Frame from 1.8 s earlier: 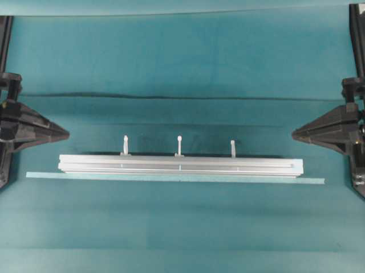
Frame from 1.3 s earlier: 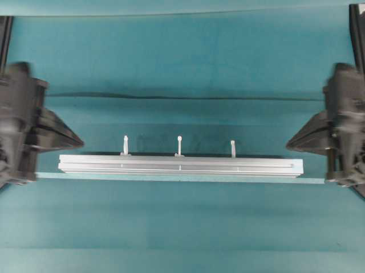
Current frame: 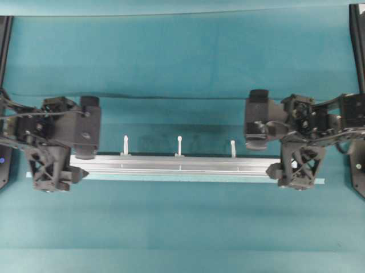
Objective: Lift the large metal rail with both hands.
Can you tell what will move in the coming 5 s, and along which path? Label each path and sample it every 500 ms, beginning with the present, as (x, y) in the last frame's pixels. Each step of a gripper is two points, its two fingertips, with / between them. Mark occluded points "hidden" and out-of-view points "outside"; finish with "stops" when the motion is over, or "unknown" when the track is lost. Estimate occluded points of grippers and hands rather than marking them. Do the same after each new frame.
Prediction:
large silver metal rail: (181, 166) (181, 166) (181, 166) (181, 166) (181, 166) (181, 163) (184, 152) (189, 137) (190, 128) (186, 134) (182, 141)
left gripper: (89, 132)/(88, 173) (98, 138)/(98, 176) (107, 143)/(107, 178) (115, 149)/(114, 178) (116, 155)/(115, 174) (113, 152)/(113, 170) (105, 138)/(104, 159) (94, 121)/(94, 145) (83, 108)/(82, 134) (91, 117)/(90, 141) (98, 126)/(97, 148)
right gripper: (266, 130)/(266, 172) (260, 137)/(261, 177) (255, 144)/(255, 182) (250, 151)/(250, 185) (250, 157)/(250, 178) (254, 155)/(254, 174) (271, 144)/(270, 166) (296, 129)/(295, 155) (307, 122)/(306, 150) (295, 128)/(294, 154) (283, 134)/(282, 158)

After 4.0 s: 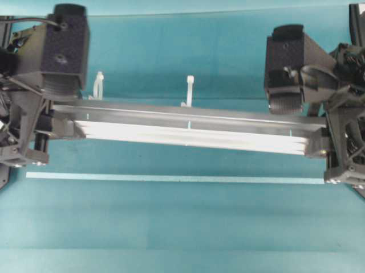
large silver metal rail: (190, 127) (186, 134) (182, 141) (178, 147) (177, 153) (180, 157) (180, 163) (181, 166) stops
left gripper: (83, 108)/(82, 134) (90, 117)/(89, 141) (98, 126)/(97, 148) (105, 135)/(104, 155) (108, 142)/(107, 160) (113, 147)/(112, 165) (114, 152)/(113, 170) (115, 155)/(115, 173) stops
right gripper: (307, 122)/(306, 150) (295, 128)/(295, 154) (284, 134)/(283, 158) (272, 140)/(271, 161) (262, 145)/(262, 165) (262, 149)/(262, 168) (260, 155)/(260, 173) (260, 159)/(260, 177) stops

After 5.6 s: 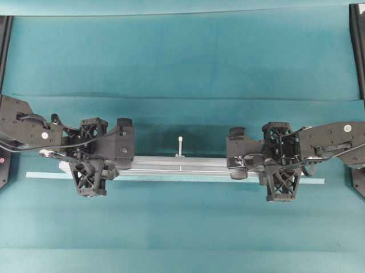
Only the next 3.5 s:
left gripper: (116, 155)/(116, 174) (115, 149)/(114, 176) (113, 143)/(113, 177) (99, 132)/(97, 169) (82, 120)/(78, 157) (58, 109)/(53, 148) (33, 97)/(27, 139) (33, 97)/(27, 139)
right gripper: (259, 159)/(259, 179) (257, 152)/(257, 179) (255, 146)/(255, 180) (267, 134)/(268, 171) (284, 120)/(286, 160) (307, 109)/(311, 152) (331, 100)/(338, 145) (333, 99)/(339, 145)

